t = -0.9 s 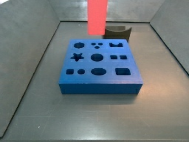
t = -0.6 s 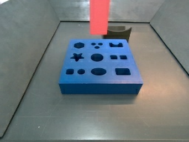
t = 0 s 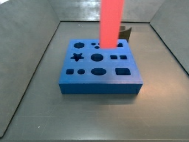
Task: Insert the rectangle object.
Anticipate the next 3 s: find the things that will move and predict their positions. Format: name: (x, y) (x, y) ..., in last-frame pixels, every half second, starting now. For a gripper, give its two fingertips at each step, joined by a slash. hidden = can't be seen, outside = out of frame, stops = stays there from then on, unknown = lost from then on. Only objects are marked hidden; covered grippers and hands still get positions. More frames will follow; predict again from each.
red rectangular block: (111, 12) (122, 31) (131, 39) (135, 45) (133, 51) (132, 57) (131, 60)
gripper: outside (131, 13)/(113, 14) (140, 23)/(123, 24) (144, 31)/(127, 32) (135, 35)/(119, 36) (136, 47)/(121, 47) (139, 51)/(124, 52)

